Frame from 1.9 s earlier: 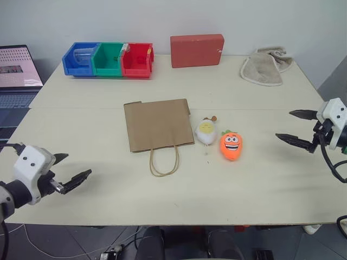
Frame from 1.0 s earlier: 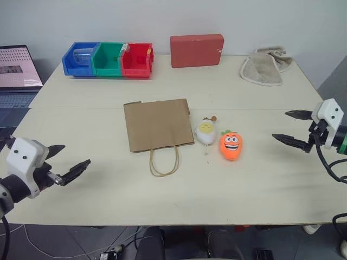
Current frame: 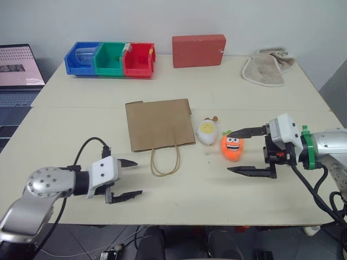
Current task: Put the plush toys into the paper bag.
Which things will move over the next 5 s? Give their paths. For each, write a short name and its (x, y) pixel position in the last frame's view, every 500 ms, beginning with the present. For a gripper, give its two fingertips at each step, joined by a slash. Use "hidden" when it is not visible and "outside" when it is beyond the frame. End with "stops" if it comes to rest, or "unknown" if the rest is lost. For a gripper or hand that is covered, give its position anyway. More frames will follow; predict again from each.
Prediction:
brown paper bag: (159, 126) (159, 126) (159, 126) (159, 126) (159, 126) (159, 126) (160, 127) (162, 133) stops
left gripper: (138, 164)/(143, 192) (153, 164)/(156, 189) (157, 164)/(157, 190) (163, 160)/(164, 186) (161, 156)/(161, 182) (161, 150)/(161, 176) (162, 159)/(162, 170) (165, 168)/(167, 171) (167, 167)/(168, 179) (170, 168)/(170, 183) (172, 160)/(173, 167)
right gripper: (227, 135)/(227, 168) (219, 144)/(220, 178) (219, 144)/(218, 178) (219, 144)/(219, 178) (217, 142)/(217, 177) (215, 143)/(215, 178) (214, 144)/(214, 179) (214, 145)/(214, 179) (214, 145)/(214, 180) (214, 149)/(215, 183) (204, 145)/(205, 172)

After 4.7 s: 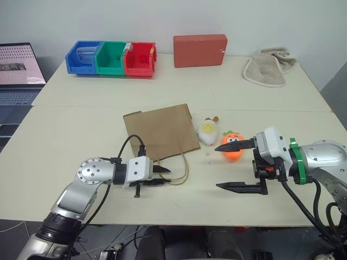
brown paper bag: (162, 134) (163, 130) (164, 126) (163, 125) (159, 122) (146, 112) (147, 118) (149, 122) stops
white and yellow egg plush toy: (207, 132) (207, 132) (207, 132) (207, 132) (207, 132) (207, 132) (205, 131) (204, 131) (203, 131) (203, 129) (170, 133)
left gripper: (171, 172)/(171, 181) (173, 152)/(173, 158) (175, 132)/(175, 135) (174, 117)/(174, 119) (160, 78)/(160, 81) (139, 34)/(140, 37) (153, 79)/(154, 82) (159, 108)/(159, 110) (155, 115)/(155, 118) (153, 113)/(153, 116) (157, 110)/(157, 113)
right gripper: (214, 149)/(216, 185) (198, 143)/(198, 164) (182, 136)/(181, 144) (172, 133)/(171, 135) (164, 137)/(163, 139) (160, 137)/(159, 139) (163, 133)/(162, 136) (177, 131)/(175, 139) (198, 126)/(194, 146) (199, 132)/(198, 136) (170, 131)/(169, 138)

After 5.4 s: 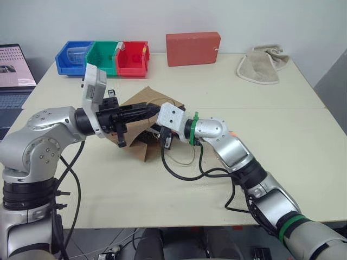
orange carrot plush toy: (232, 146) (232, 146) (232, 146) (232, 146) (232, 143) (227, 140) (184, 124) (169, 122) (170, 126) stops
left gripper: (160, 107)/(160, 110) (159, 97)/(159, 100) (158, 98)/(158, 101) (157, 101)/(157, 103) (158, 102)/(158, 105) (157, 104)/(158, 107) (157, 101)/(158, 104) (156, 99)/(157, 101) (156, 96)/(156, 98) (155, 93)/(155, 96) (153, 92)/(154, 94)
right gripper: (151, 126)/(146, 134) (152, 113)/(142, 128) (169, 106)/(164, 133) (232, 115)/(223, 142) (231, 137)/(226, 159) (230, 138)/(228, 145) (185, 119)/(182, 127) (167, 108)/(162, 123) (181, 112)/(174, 135) (195, 131)/(189, 146) (188, 145)/(185, 148)

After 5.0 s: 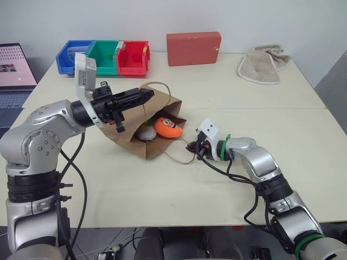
brown paper bag: (145, 122) (168, 115) (185, 109) (194, 115) (195, 115) (196, 115) (198, 115) (200, 116) (204, 122) (210, 131) (216, 141)
white and yellow egg plush toy: (146, 132) (169, 129) hidden hidden (185, 125) (185, 125) hidden hidden hidden hidden hidden
orange carrot plush toy: (168, 128) (182, 109) hidden hidden (206, 109) (207, 109) (207, 109) (207, 109) hidden hidden hidden
left gripper: (153, 92)/(154, 94) (158, 64)/(158, 67) (176, 62)/(176, 64) (161, 77)/(169, 87) (153, 94)/(166, 112) (162, 110)/(177, 128) (169, 112)/(184, 128) (177, 112)/(188, 122) (182, 118)/(187, 123) (182, 122)/(186, 131) (182, 127)/(186, 140)
right gripper: (188, 145)/(185, 148) (213, 112)/(213, 114) (214, 77)/(213, 79) (221, 82)/(217, 91) (238, 93)/(230, 115) (236, 116)/(232, 146) (232, 121)/(227, 151) (227, 120)/(222, 150) (240, 119)/(232, 149) (261, 121)/(249, 150) (282, 122)/(267, 151)

